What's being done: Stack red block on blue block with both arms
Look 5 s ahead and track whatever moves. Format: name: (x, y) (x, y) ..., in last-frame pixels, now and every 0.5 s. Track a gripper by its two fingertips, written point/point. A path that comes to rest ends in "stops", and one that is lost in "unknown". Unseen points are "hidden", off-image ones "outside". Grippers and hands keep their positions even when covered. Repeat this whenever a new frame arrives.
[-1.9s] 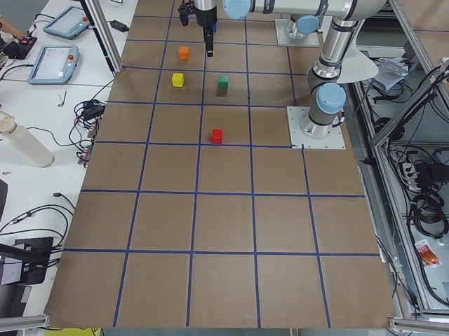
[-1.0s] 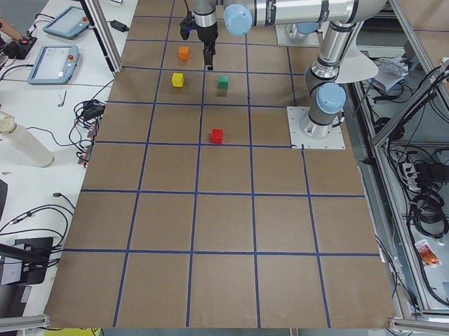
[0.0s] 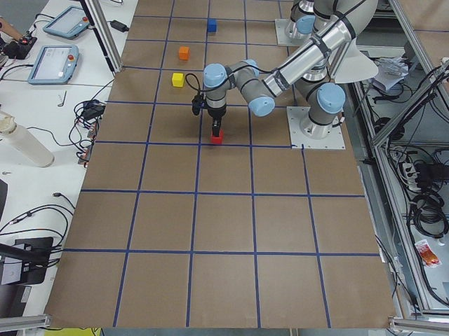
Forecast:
red block: (217, 136) (216, 136) (216, 136) (212, 113) (207, 84) (205, 64) stops
robot's left gripper: (217, 137)/(219, 121) (214, 143)/(217, 128) (213, 142)/(216, 131) (207, 120)/(209, 111) (202, 84)/(203, 76) (204, 67)/(204, 60) (206, 68)/(207, 61) (206, 68)/(206, 59) (198, 64)/(198, 51) (194, 66)/(197, 52) (211, 54)/(213, 39)
robot's right gripper: outside outside outside outside outside outside outside outside outside (223, 0)/outside (216, 8)/outside

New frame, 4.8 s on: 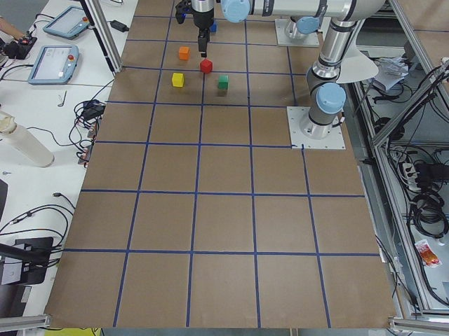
red block: (206, 66) (206, 66) (206, 66) (206, 66) (206, 66) (206, 67) (206, 67) (205, 65) (205, 54) (206, 33) hidden
robot's left gripper: (204, 58)/(207, 44) (217, 52)/(217, 39) stops
robot's right gripper: (220, 5)/outside (211, 19)/(216, 11) (208, 39)/(213, 30) (205, 53)/(211, 44) (203, 60)/(210, 51) (204, 66)/(211, 58) (204, 70)/(211, 62) (206, 70)/(211, 65) (205, 59)/(209, 54) (207, 36)/(210, 30) (211, 19)/(212, 14)

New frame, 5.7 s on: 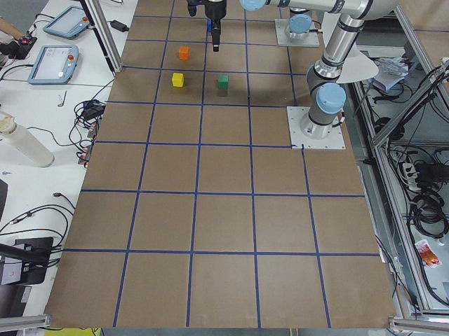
robot's right gripper: (214, 11)/(213, 7) (213, 14)/(212, 10) (212, 18)/(212, 14) (212, 19)/(212, 15) (213, 19)/(213, 14) (213, 19)/(213, 15) (213, 19)/(213, 12) (212, 14)/(211, 6) (211, 7)/outside (213, 2)/outside outside

